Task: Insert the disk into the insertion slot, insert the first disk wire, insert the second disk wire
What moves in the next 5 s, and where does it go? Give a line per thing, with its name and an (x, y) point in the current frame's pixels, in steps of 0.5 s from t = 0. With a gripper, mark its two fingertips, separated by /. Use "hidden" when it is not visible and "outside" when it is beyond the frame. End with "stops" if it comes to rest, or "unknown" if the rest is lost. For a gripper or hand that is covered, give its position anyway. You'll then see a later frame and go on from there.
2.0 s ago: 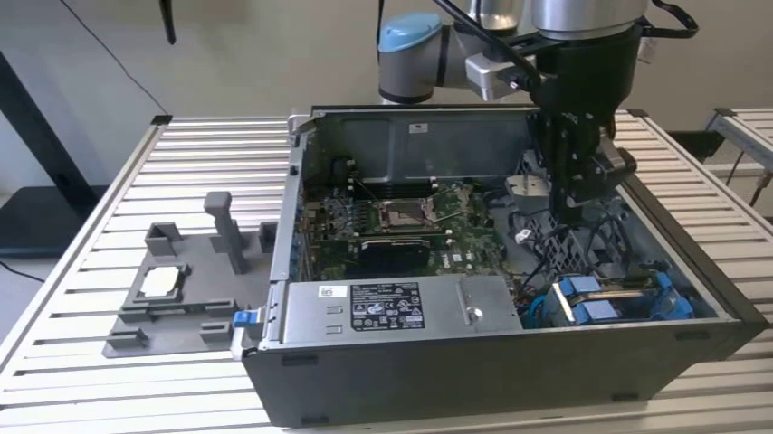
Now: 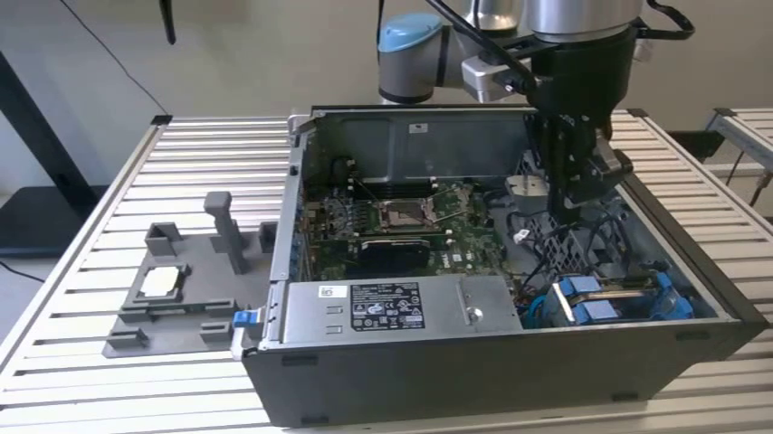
gripper: (557, 213)/(565, 221) (557, 213)/(565, 221) (559, 216)/(563, 219) (559, 216)/(563, 219) (560, 217)/(563, 220) (560, 217)/(563, 220) (561, 219)/(564, 222) (564, 224)/(567, 227) (568, 231)/(571, 234) (573, 237)/(576, 240) (576, 240)/(579, 243)

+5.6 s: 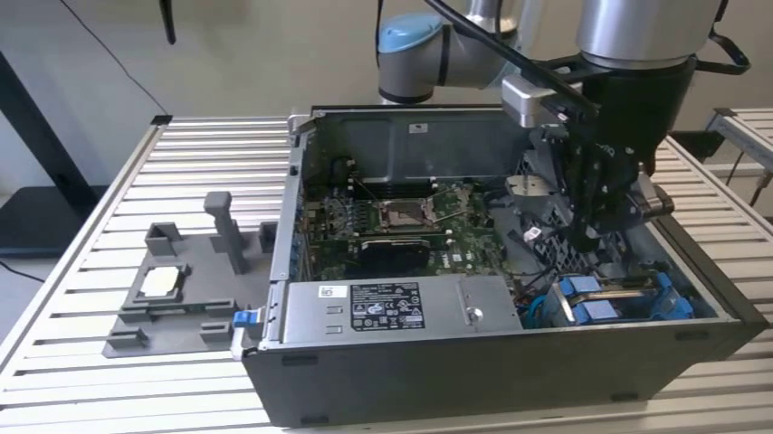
black disk cable: (551, 242) (552, 243) (553, 244) (553, 244) (555, 244) (557, 244) (560, 245) stops
gripper: (578, 243)/(581, 247) (581, 246)/(585, 250) (581, 244)/(585, 248) (581, 245)/(585, 249) (582, 248)/(586, 252) (589, 250)/(593, 254) (597, 252)/(600, 256) (603, 255)/(606, 259) (609, 259)/(613, 264) (611, 260)/(615, 265) (606, 253)/(609, 257)

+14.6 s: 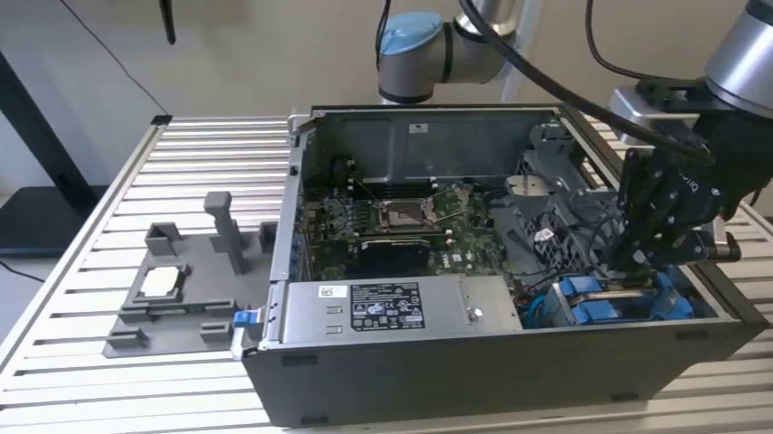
gripper: (616, 257)/(622, 268) (620, 250)/(626, 262) (623, 246)/(630, 257) (624, 243)/(631, 255) (622, 238)/(628, 249) (611, 235)/(617, 246) (597, 231)/(603, 242) (587, 232)/(592, 243) (587, 234)/(593, 245) (581, 237)/(586, 248) (585, 239)/(587, 243)

